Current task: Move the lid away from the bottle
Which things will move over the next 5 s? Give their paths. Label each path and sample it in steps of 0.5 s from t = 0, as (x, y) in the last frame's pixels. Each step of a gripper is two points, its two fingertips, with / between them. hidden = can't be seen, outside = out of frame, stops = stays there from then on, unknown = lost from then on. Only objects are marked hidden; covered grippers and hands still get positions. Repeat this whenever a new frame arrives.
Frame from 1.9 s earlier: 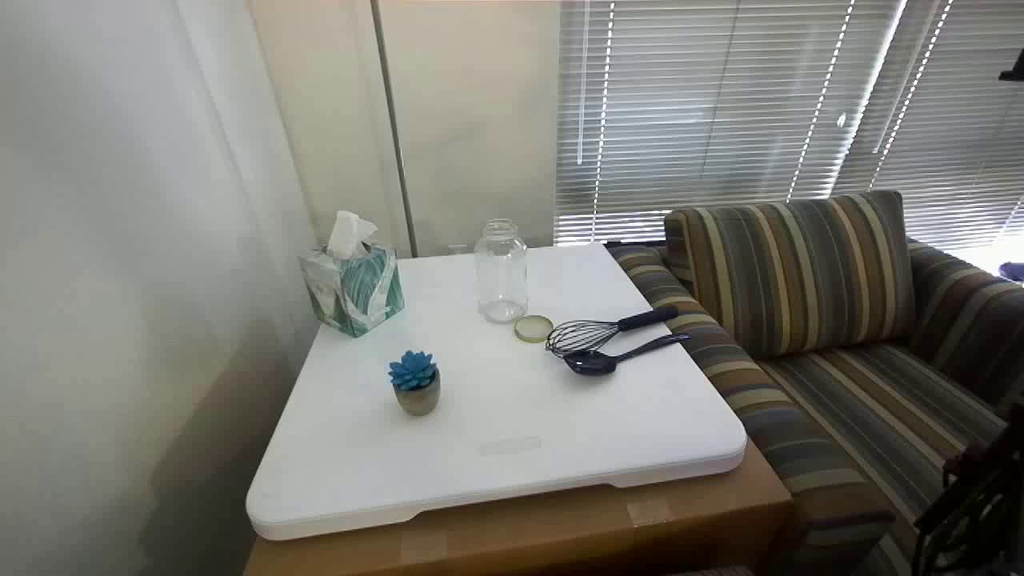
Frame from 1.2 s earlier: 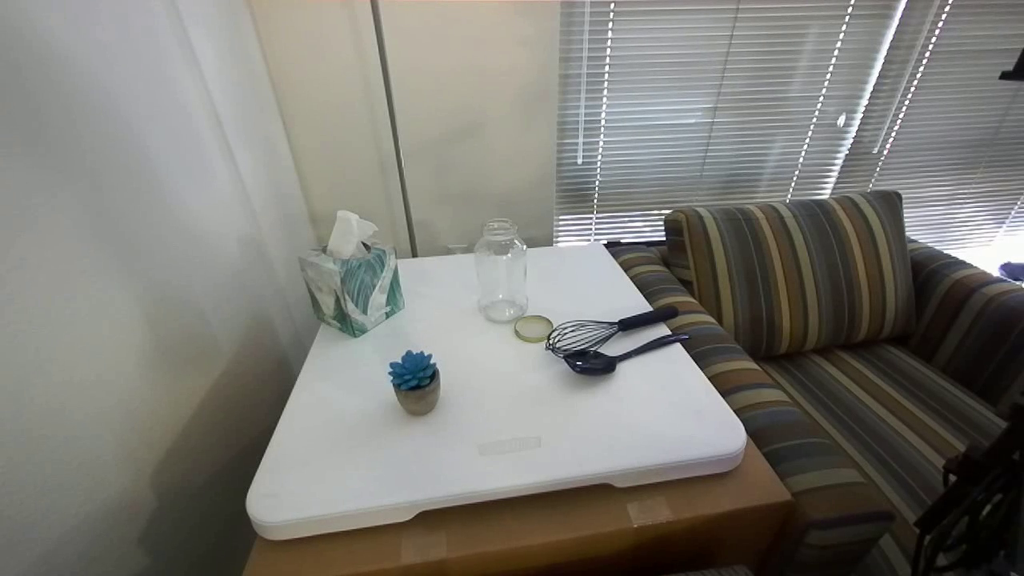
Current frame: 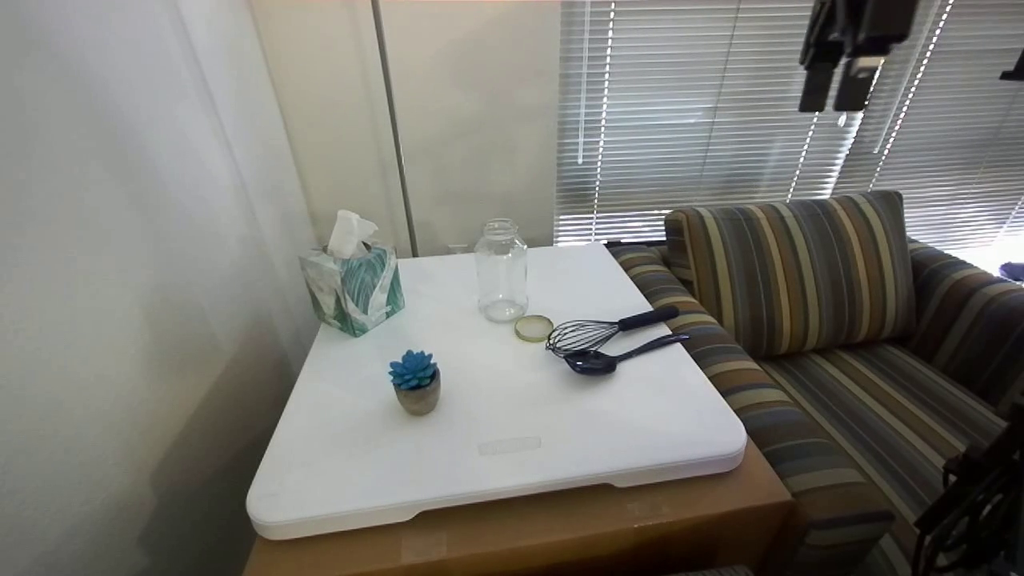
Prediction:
gripper: (807, 109)/(843, 108) (759, 112)/(780, 114) (739, 119)/(759, 125) (650, 168)/(665, 184) (618, 211)/(622, 231) (608, 213)/(605, 239) (561, 236)/(549, 261) (552, 243)/(544, 269) (556, 282)/(550, 322) (553, 311)/(549, 354) (555, 322)/(556, 366)

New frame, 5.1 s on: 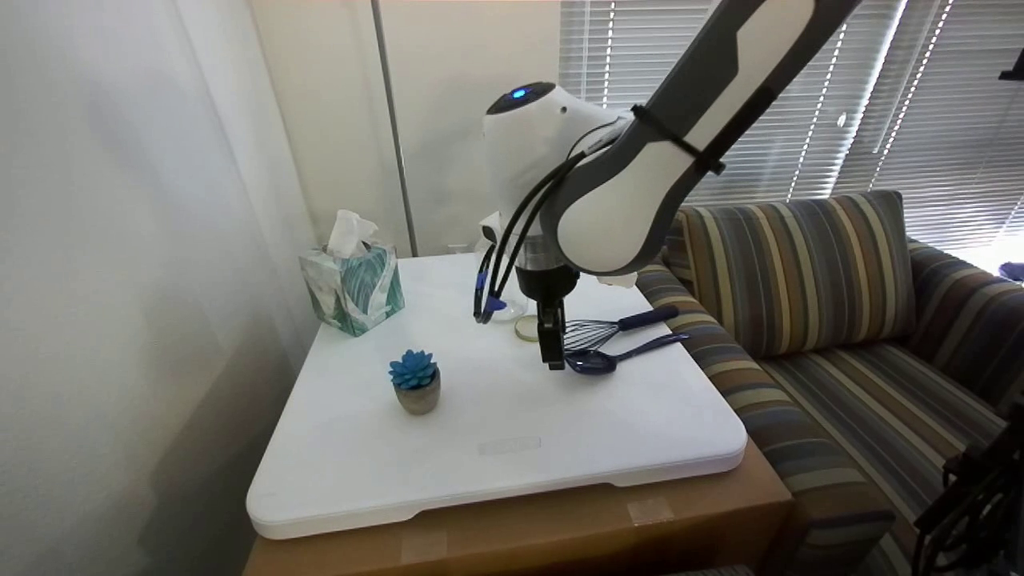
gripper: (555, 322)/(557, 366) (543, 319)/(547, 365) (542, 317)/(546, 362) (530, 306)/(532, 348) (513, 300)/(513, 341) (517, 302)/(517, 343) (525, 310)/(522, 351) (535, 325)/(527, 367) (534, 327)/(527, 370) (525, 318)/(511, 356) (536, 316)/(513, 346)

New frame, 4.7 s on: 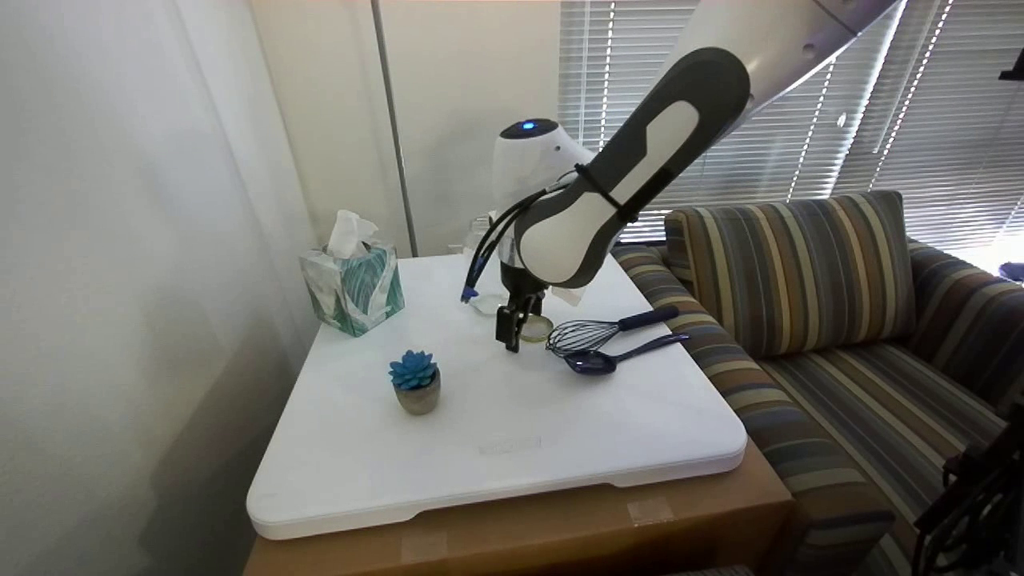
gold jar lid: (533, 328) (532, 320) (531, 314) (526, 319) (516, 327) (496, 339) (473, 359) (502, 350) (535, 352) (530, 366) (518, 382)
gripper: (533, 315)/(514, 349) (535, 317)/(509, 346) (531, 318)/(506, 345) (527, 323)/(510, 341) (518, 333)/(516, 336) (479, 349)/(478, 352) (461, 379)/(460, 382) (502, 365)/(501, 367) (537, 373)/(538, 375) (541, 382)/(543, 384) (527, 398)/(532, 401)

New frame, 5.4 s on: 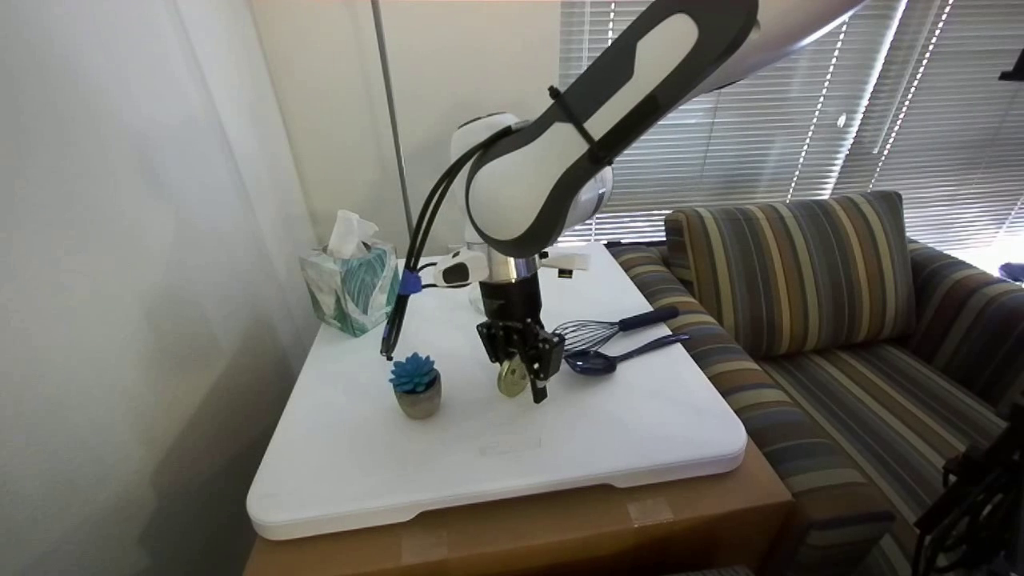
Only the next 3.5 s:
gold jar lid: (514, 376) (510, 370) (534, 378) (571, 391) (602, 402) (619, 408) stops
gripper: (517, 390)/(539, 398) (509, 380)/(554, 396) (527, 385)/(556, 393) (586, 396)/(591, 395) (586, 384)/(616, 376) (546, 371)/(599, 361) (488, 298)/(534, 309) (457, 225)/(497, 248)

